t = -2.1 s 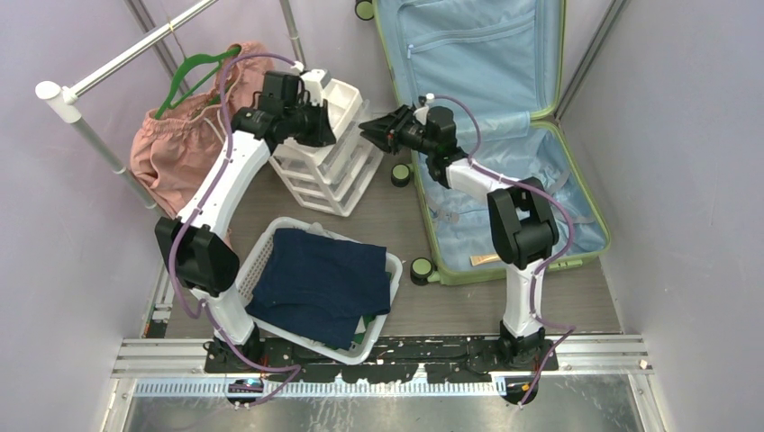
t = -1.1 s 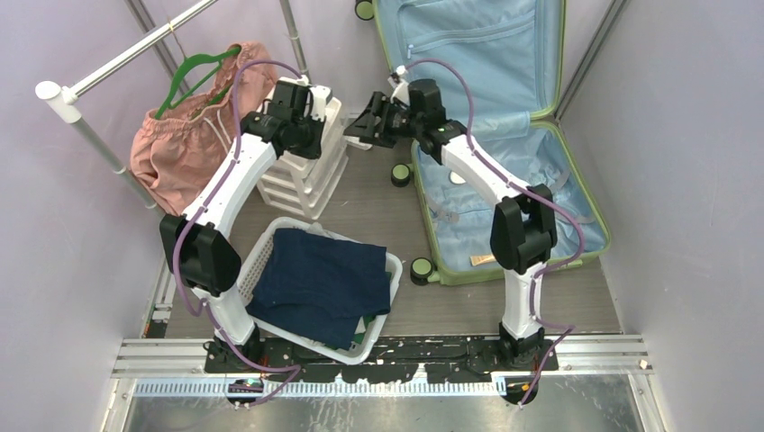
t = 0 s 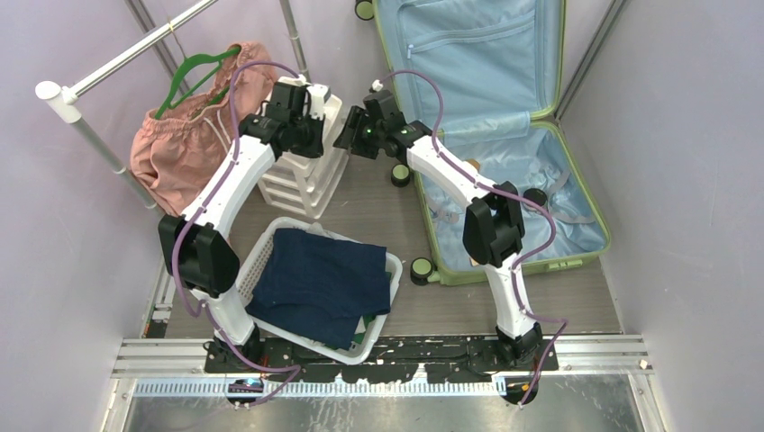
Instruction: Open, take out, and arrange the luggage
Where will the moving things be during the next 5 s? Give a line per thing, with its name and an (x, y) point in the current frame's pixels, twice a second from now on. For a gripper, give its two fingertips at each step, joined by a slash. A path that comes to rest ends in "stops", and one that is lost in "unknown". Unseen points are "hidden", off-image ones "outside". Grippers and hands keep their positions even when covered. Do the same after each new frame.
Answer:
robot's left gripper: (319, 151)/(321, 152) (319, 151)/(321, 152) (307, 141)/(332, 143) (307, 145)/(334, 146) (304, 158)/(330, 154) (304, 160)/(329, 154) (305, 161)/(329, 154) (308, 161)/(331, 152) (318, 159)/(336, 149) (333, 160)/(349, 149) (368, 167)/(382, 156)
robot's right gripper: (337, 145)/(353, 150) (355, 144)/(371, 147) (383, 135)/(407, 131) (446, 164)/(476, 165) (460, 161)/(490, 170) (452, 164)/(480, 175) (452, 171)/(478, 180) (454, 172)/(479, 180) (457, 173)/(479, 179) (457, 168)/(478, 175) (454, 165)/(475, 171)

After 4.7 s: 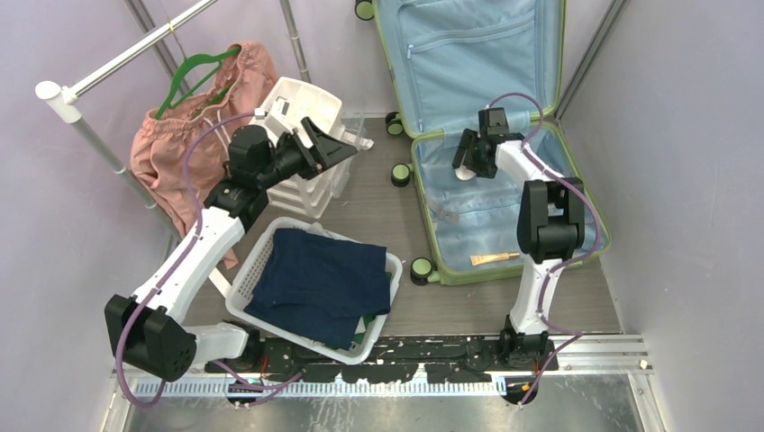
white oval bottle with tan cap: (467, 169) (463, 164) (455, 173) (449, 174) (448, 172) (443, 174) (386, 164) hidden hidden hidden (339, 157)
robot's left gripper: (341, 159)/(356, 149) (386, 171)/(400, 158) (418, 164)/(431, 150) (435, 167)/(447, 153) (448, 167)/(452, 163) (441, 167)/(445, 164) (385, 152)/(392, 152) (338, 136)/(345, 140) (337, 141)/(349, 150) (339, 132)/(356, 143) (354, 147)/(363, 152)
robot's right gripper: (455, 167)/(477, 174) (453, 163)/(474, 165) (446, 179)/(464, 177) (441, 180)/(457, 178) (439, 178)/(455, 175) (437, 184)/(456, 178) (438, 196)/(456, 186) (439, 198)/(457, 188) stops

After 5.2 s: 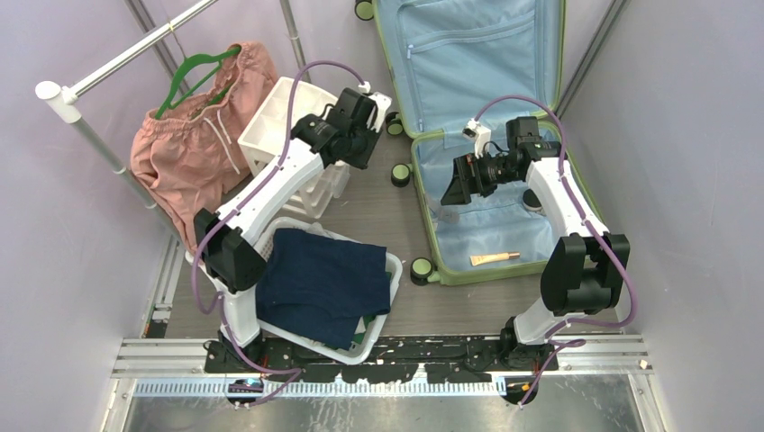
robot's left gripper: (359, 157)/(366, 161) (357, 165)/(364, 168) (327, 155)/(344, 165) (353, 137)/(388, 138) (363, 96)/(385, 62) (368, 98)/(389, 63) (335, 126)/(373, 128) (303, 142)/(324, 150) (307, 151)/(318, 155) (320, 152)/(321, 152) (322, 141)/(324, 141)
robot's right gripper: (443, 202)/(461, 192) (444, 201)/(463, 192) (444, 201)/(463, 192) (449, 205)/(469, 195) (461, 206)/(483, 196) (461, 206)/(482, 197) (464, 186)/(487, 176) (434, 174)/(451, 162) (405, 162)/(419, 153) (370, 141)/(379, 142) (355, 139)/(365, 149)

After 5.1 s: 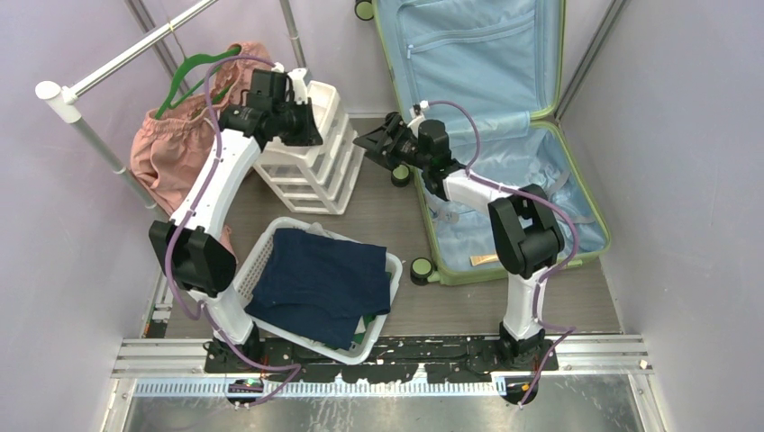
robot's left gripper: (321, 140)/(322, 140) (323, 139)/(325, 139) (323, 137)/(324, 137) (321, 137)/(323, 137) (327, 141)/(329, 141) (332, 140)/(333, 140) (341, 146)/(343, 146) (327, 156)/(329, 157) (311, 146)/(333, 148) (342, 153)/(345, 153) (346, 178)/(347, 178)
robot's right gripper: (354, 141)/(364, 153) (343, 148)/(352, 161) (341, 144)/(347, 156) (342, 143)/(345, 152) (352, 148)/(354, 156) (367, 148)/(368, 157) (376, 159)/(380, 167) (373, 166)/(381, 172) (402, 163)/(412, 159) (486, 163)/(500, 159) (495, 181)/(509, 179)

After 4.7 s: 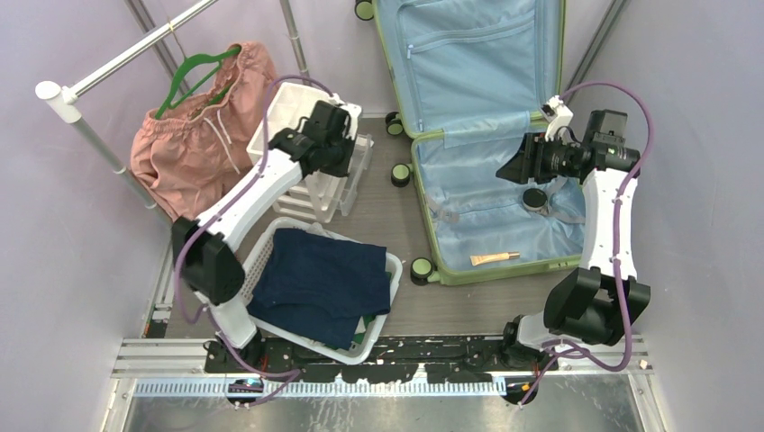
round jar with black lid: (535, 199) (535, 199) (535, 199) (535, 199) (535, 199) (535, 199) (533, 201) (529, 193) (499, 181) (460, 179) (444, 177)
robot's left gripper: (345, 170)/(346, 170) (346, 182)/(349, 184) (349, 179)/(358, 183) (348, 157)/(368, 163) (351, 155)/(373, 154) (355, 156)/(376, 153) (355, 159)/(375, 156) (362, 164)/(380, 160) (394, 162)/(408, 155) (413, 164)/(430, 156) (431, 172)/(447, 167)
robot's right gripper: (496, 173)/(511, 171) (495, 181)/(509, 179) (507, 183)/(524, 182) (525, 202)/(549, 201) (526, 206)/(552, 200) (522, 199)/(546, 189) (522, 205)/(543, 196) (520, 206)/(539, 199) (498, 174)/(513, 161) (454, 195)/(462, 169) (437, 187)/(444, 159)

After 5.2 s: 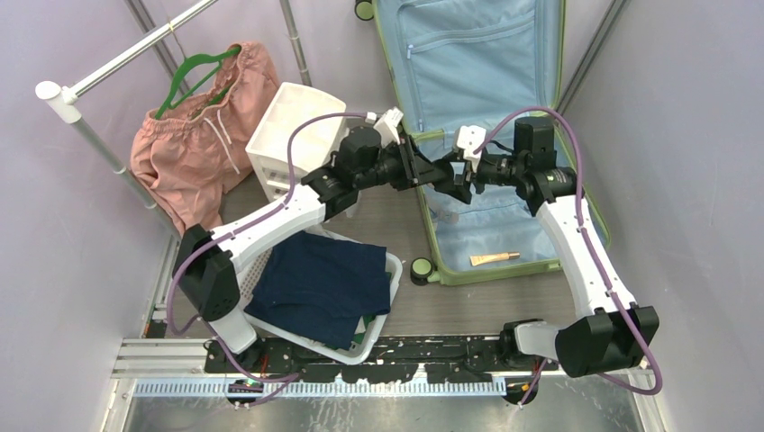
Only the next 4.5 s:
round jar with black lid: (442, 174) (406, 179) hidden hidden hidden hidden (354, 171) (348, 177) stops
robot's left gripper: (438, 177)/(445, 175) (402, 180)/(410, 180) (351, 168)/(360, 173) (345, 165)/(352, 172) (338, 167)/(349, 177) (341, 170)/(350, 177) (341, 153)/(353, 161) (343, 165)/(357, 174) (338, 167)/(353, 177) (341, 166)/(350, 172)
robot's right gripper: (435, 187)/(441, 159) (434, 204)/(445, 170) (447, 201)/(468, 179) (447, 199)/(469, 179) stops

